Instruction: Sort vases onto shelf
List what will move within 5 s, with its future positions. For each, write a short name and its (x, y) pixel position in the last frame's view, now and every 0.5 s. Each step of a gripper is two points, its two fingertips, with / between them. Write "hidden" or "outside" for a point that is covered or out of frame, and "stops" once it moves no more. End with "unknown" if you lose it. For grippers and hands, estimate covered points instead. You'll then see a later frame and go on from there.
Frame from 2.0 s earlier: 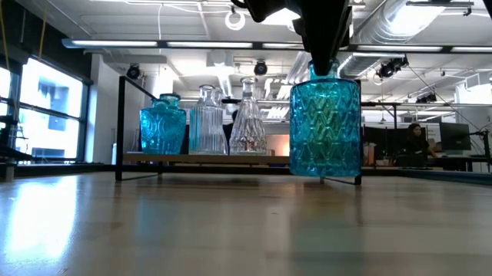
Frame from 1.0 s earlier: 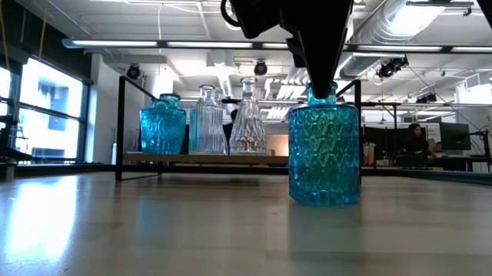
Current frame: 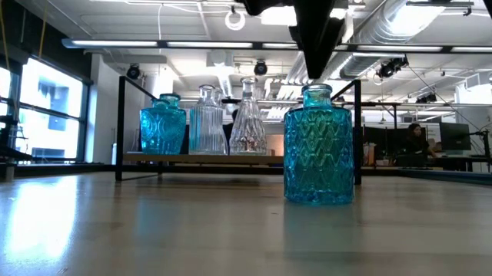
robot's left gripper: outside outside outside (283, 24)/(284, 6) (329, 34)/(336, 9) (329, 72)/(339, 54) (314, 84)/(324, 68) (326, 77)/(340, 57) (329, 89)/(345, 69) (321, 90)/(336, 73) (332, 77)/(348, 59)
robot's right gripper: (316, 55)/(319, 77) outside outside outside outside outside outside outside stops

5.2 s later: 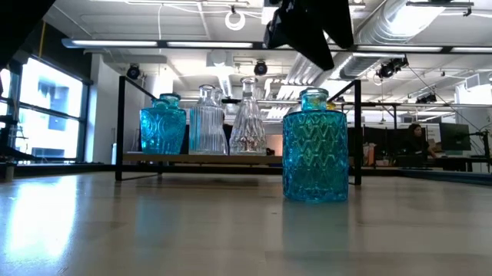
blue diamond-pattern glass vase: (315, 149) (315, 149) (315, 149) (314, 149) (317, 149) (317, 149) (288, 76) (238, 21) (205, 36) (198, 70) (191, 104)
robot's left gripper: (329, 69)/(344, 49) (316, 87)/(329, 73) (313, 87)/(327, 71) (317, 107)/(332, 92) (315, 112)/(328, 103) (318, 107)/(319, 106) (298, 21)/(298, 21) outside (189, 18)/(189, 18) (191, 60)/(192, 60) (195, 80)/(196, 80)

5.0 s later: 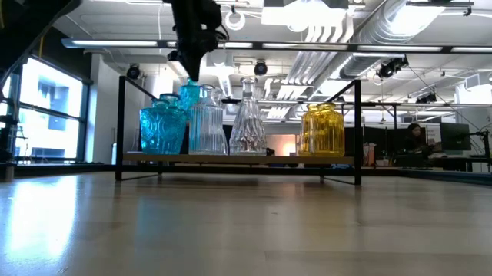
blue diamond-pattern glass vase: (191, 104) (187, 108) (182, 111) (180, 116) (179, 122) (180, 125) (181, 127) (182, 130) stops
robot's left gripper: (195, 80)/(196, 80) (180, 81)/(181, 81) (179, 89)/(179, 89) (181, 89)/(181, 89) (182, 97)/(182, 97) (183, 102)/(183, 102) (186, 105)/(187, 105) (184, 106)/(184, 106) (185, 113)/(186, 113) stops

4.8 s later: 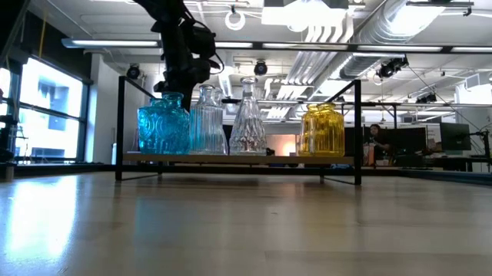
robot's left gripper: (183, 113)/(187, 112) (184, 111)/(189, 107) (192, 97)/(198, 93) (214, 29)/(219, 22) outside outside outside outside stops

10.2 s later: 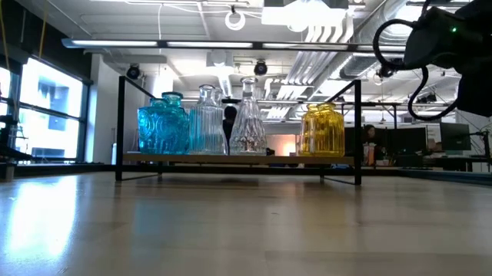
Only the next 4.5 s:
robot's right gripper: outside outside outside outside outside outside outside outside (409, 85)/(428, 110) (488, 17)/outside

